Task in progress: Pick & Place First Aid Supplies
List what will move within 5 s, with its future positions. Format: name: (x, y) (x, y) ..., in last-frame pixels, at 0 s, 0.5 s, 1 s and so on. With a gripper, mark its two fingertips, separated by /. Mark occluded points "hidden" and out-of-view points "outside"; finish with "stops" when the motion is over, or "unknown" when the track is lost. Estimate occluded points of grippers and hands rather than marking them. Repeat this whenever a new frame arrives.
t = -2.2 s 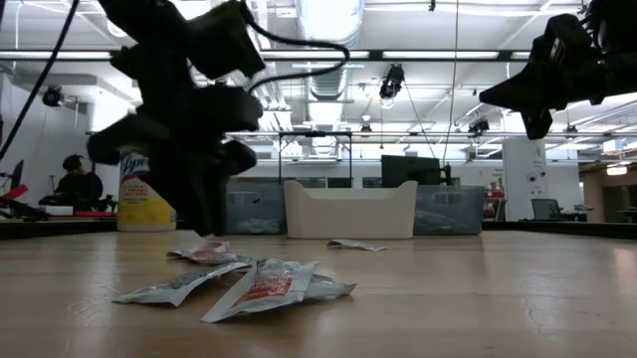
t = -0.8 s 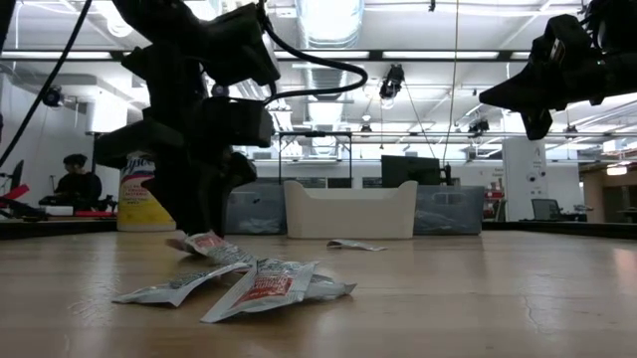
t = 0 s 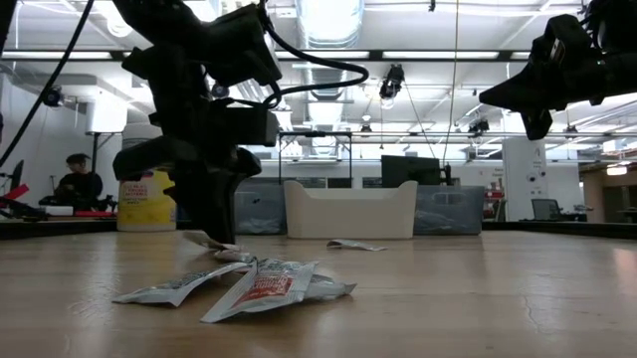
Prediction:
white and red ointment packet: (211, 242) (206, 241) (273, 149) (324, 112) (336, 142) (364, 178) hidden hidden hidden hidden hidden
robot's left gripper: (226, 256)/(225, 256) (228, 232)/(228, 232) (254, 169)/(254, 169) (326, 94)/(326, 94) (329, 132)/(329, 132) (351, 169)/(351, 169) (327, 195)/(327, 195) (325, 211)/(329, 211) (369, 158)/(379, 156) (361, 185)/(372, 183) (344, 213)/(356, 210)

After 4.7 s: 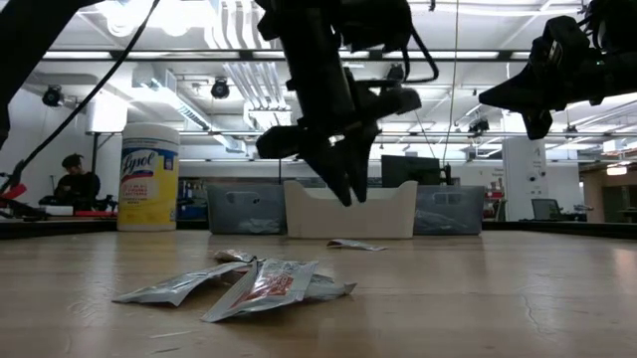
white and red ointment packet: (355, 246) (355, 246) (354, 246) (346, 246) (353, 215) (363, 180) (367, 160) (353, 189) hidden hidden hidden
robot's left gripper: (353, 201)/(365, 199) (344, 213)/(356, 211) (336, 234)/(349, 232) (318, 263)/(330, 262) (321, 239)/(321, 239) (426, 106)/(426, 106) (349, 156)/(349, 156) (343, 190)/(343, 190) (342, 203)/(346, 203) (371, 161)/(383, 156) (318, 178)/(329, 175)

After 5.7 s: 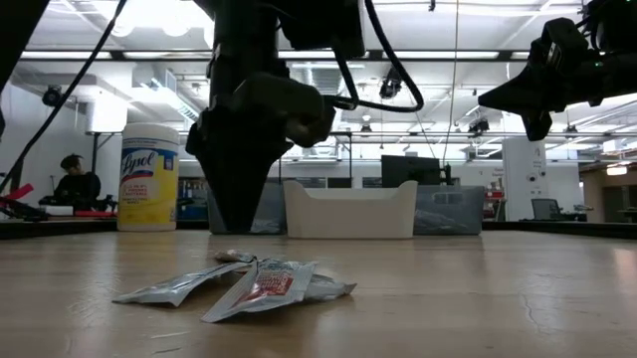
white and red ointment packet: (236, 258) (237, 256) (238, 254) (279, 222) (320, 190) (350, 168) (351, 185) hidden hidden hidden hidden
robot's left gripper: (236, 232)/(244, 233) (222, 255)/(229, 257) (217, 269)/(218, 270) (326, 189)/(326, 189) (376, 123)/(376, 123) (338, 168)/(338, 168) (341, 180)/(341, 180) (338, 196)/(338, 196) (339, 216)/(339, 216) (343, 173)/(350, 171) (346, 122)/(351, 118)

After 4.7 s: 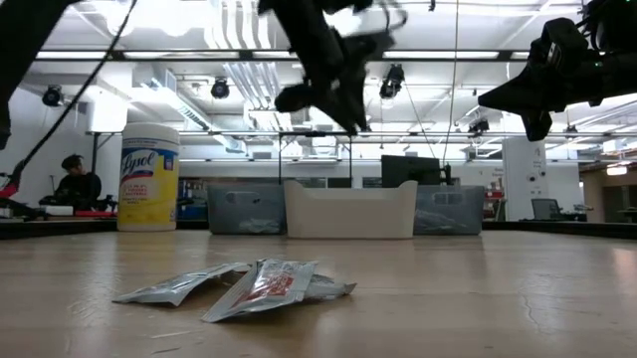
white packet with black print: (181, 285) (181, 285) (181, 285) (187, 285) (198, 284) (179, 282) (149, 256) (171, 182) (313, 132) (361, 142) (358, 179)
white and red ointment packet: (264, 288) (264, 288) (264, 288) (269, 284) (280, 277) (289, 272) (246, 269) (180, 266) stops
white foil packet: (312, 287) (312, 287) (312, 287) (315, 284) (320, 278) (320, 272) (279, 274) (214, 278) stops
robot's left gripper: (356, 138)/(364, 135) (331, 125)/(334, 121) (304, 158)/(302, 148) (234, 218)/(224, 212) (225, 286)/(214, 285) (202, 304)/(201, 304) (186, 283)/(186, 283) (175, 175)/(175, 175) (318, 108)/(318, 108) (348, 131)/(348, 131) (347, 180)/(347, 180)

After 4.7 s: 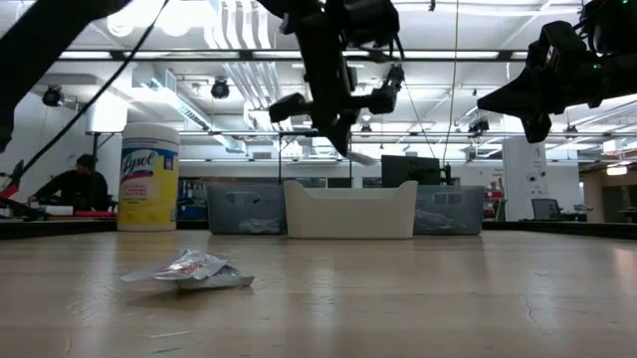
white packet with black print: (360, 159) (355, 197) hidden hidden hidden hidden hidden hidden hidden hidden hidden
white and red ointment packet: (180, 266) (180, 266) (180, 266) (180, 266) (180, 266) (180, 266) (180, 266) (180, 266) (188, 265) (202, 263) (216, 260)
white foil packet: (214, 278) (214, 278) (214, 278) (214, 278) (214, 278) (214, 278) (214, 278) (214, 278) (221, 276) (233, 273) (244, 269)
robot's left gripper: (344, 150)/(344, 150) (345, 194)/(345, 194) (342, 204)/(343, 204) (356, 166)/(365, 165) (373, 117)/(379, 110) (291, 179)/(293, 167) (241, 224)/(239, 216) (241, 230)/(236, 223) (219, 279)/(215, 278) (229, 276)/(229, 276) (262, 251)/(262, 251)

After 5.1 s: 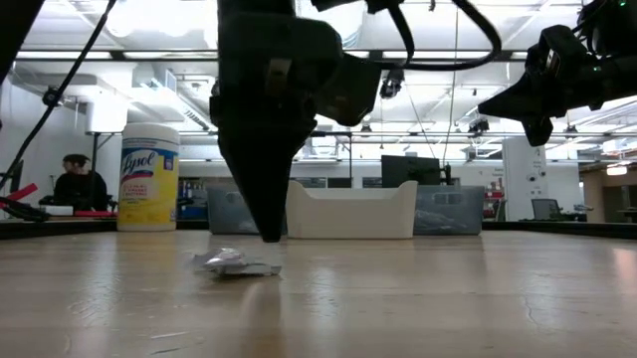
white and red ointment packet: (219, 260) (219, 260) (219, 260) (220, 260) (228, 258) (240, 256) (252, 254) stops
white foil packet: (247, 268) (247, 268) (247, 268) (248, 268) (254, 267) (262, 263) (270, 260) (274, 260) stops
robot's left gripper: (269, 243)/(269, 243) (250, 241)/(250, 241) (262, 240)/(260, 241) (261, 250)/(257, 253) (247, 285)/(242, 290) (251, 273)/(251, 273) (268, 248)/(268, 248) (297, 204)/(297, 204) (291, 198)/(292, 196) (267, 238)/(271, 235) (261, 276)/(264, 276)

